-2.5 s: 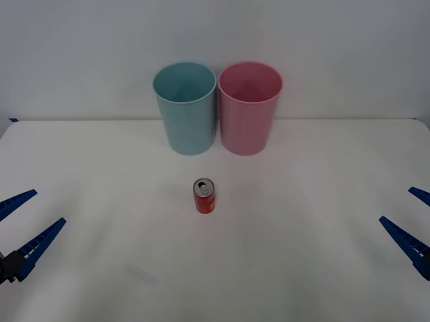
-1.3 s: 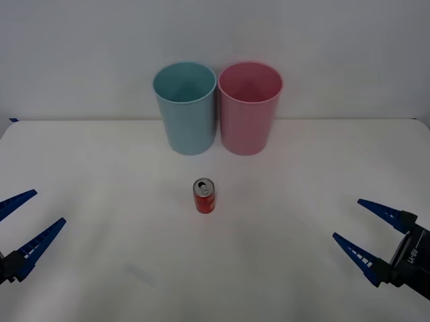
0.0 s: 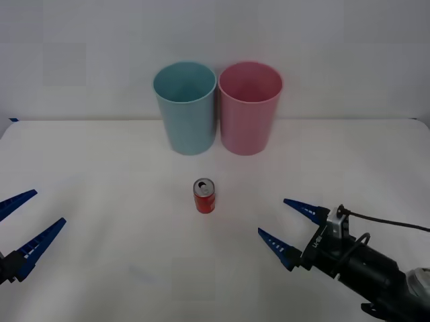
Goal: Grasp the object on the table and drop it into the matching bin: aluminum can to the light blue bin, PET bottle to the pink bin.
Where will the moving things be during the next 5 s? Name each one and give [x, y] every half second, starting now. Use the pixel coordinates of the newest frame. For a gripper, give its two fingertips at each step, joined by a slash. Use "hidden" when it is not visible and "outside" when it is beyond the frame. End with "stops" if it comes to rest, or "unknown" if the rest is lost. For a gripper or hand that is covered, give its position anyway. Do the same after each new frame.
red aluminum can: [204, 196] [204, 196] [204, 196] [204, 196] [204, 196] [204, 196] [204, 196] [204, 193] [209, 190] [225, 186] [233, 170]
robot's right gripper: [263, 230]/[286, 203] [235, 225]/[262, 202] [213, 219]/[242, 197] [200, 211]/[231, 190] [193, 207]/[223, 187] [183, 201]/[213, 182] [187, 197]/[208, 184] [196, 191]/[198, 190] [201, 188]/[203, 187] [218, 184]/[220, 182] [222, 170]/[225, 169]

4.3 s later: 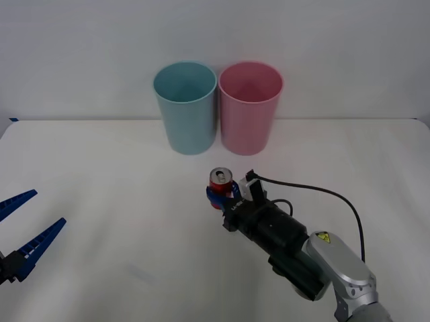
red aluminum can: [220, 188] [234, 180] [229, 148] [224, 114] [214, 77] [200, 55] [189, 41] [185, 45] [189, 76] hidden hidden
robot's right gripper: [211, 186]/[214, 184] [224, 177]/[227, 175] [217, 154]/[219, 152] [210, 111]/[213, 109] [201, 75]/[204, 73] [188, 47]/[191, 45] [182, 39]/[185, 38] [176, 39]/[179, 38] [162, 44]/[192, 37] [159, 47]/[196, 38] [175, 63]/[210, 49]

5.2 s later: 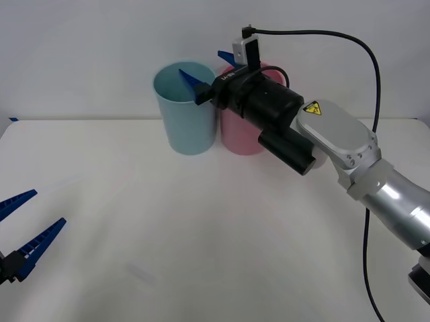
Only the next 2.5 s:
robot's right gripper: [183, 72]/[218, 56] [207, 112]/[240, 90] [239, 156]/[270, 127] [279, 191]/[306, 158] [317, 211]/[345, 178] [337, 230]/[365, 198]

